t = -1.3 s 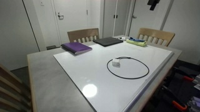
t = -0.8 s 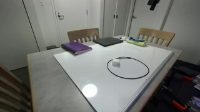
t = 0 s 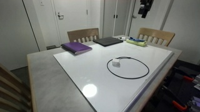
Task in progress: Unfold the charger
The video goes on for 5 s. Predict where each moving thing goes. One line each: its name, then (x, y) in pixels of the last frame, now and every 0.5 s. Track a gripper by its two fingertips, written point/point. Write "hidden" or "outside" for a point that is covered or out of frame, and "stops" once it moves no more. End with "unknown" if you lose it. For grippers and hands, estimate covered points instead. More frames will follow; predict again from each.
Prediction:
gripper: (142, 18)/(139, 15) (135, 27)/(130, 26) (131, 34)/(123, 35) (130, 38)/(122, 39) (128, 41)/(121, 42) (124, 50)/(115, 52) (123, 57)/(112, 58) (119, 59)/(107, 59) (118, 62)/(106, 61) (117, 62)/(106, 61) (115, 63)/(107, 62)

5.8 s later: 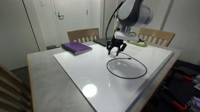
white charger with black cable: (122, 63) (123, 63) (124, 62) (125, 62) (127, 61) (130, 61) (132, 61) (133, 62) stops
gripper: (116, 56)/(109, 55) (117, 55)/(110, 54) (123, 51)/(117, 50) (124, 51)/(117, 50) (126, 50)/(120, 47) (134, 47)/(129, 44) (141, 49)/(138, 45) (144, 50)/(143, 47) (143, 52)/(142, 47) (145, 52)/(141, 48) (147, 48)/(141, 45)

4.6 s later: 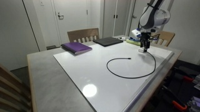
white charger with black cable: (134, 63) (134, 63) (134, 63) (134, 63) (134, 63) (134, 63) (134, 63) (134, 64) (133, 64) (131, 67) (130, 70)
gripper: (146, 52)/(142, 48) (147, 47)/(140, 44) (137, 47)/(130, 44) (134, 52)/(128, 47) (131, 57)/(125, 51) (130, 61)/(124, 54) (132, 62)/(126, 56) (130, 61)/(127, 58) (124, 57)/(123, 57) (118, 57)/(117, 56) (114, 57)/(113, 57)

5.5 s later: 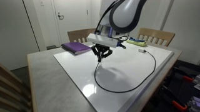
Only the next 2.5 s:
white charger with black cable: (129, 72) (127, 73) (125, 75) (120, 77) (117, 79) (116, 80)
gripper: (100, 61)/(99, 61) (94, 64)/(94, 64) (88, 64)/(87, 64) (71, 70)/(70, 70) (63, 82)/(62, 82) (72, 67)/(62, 69)

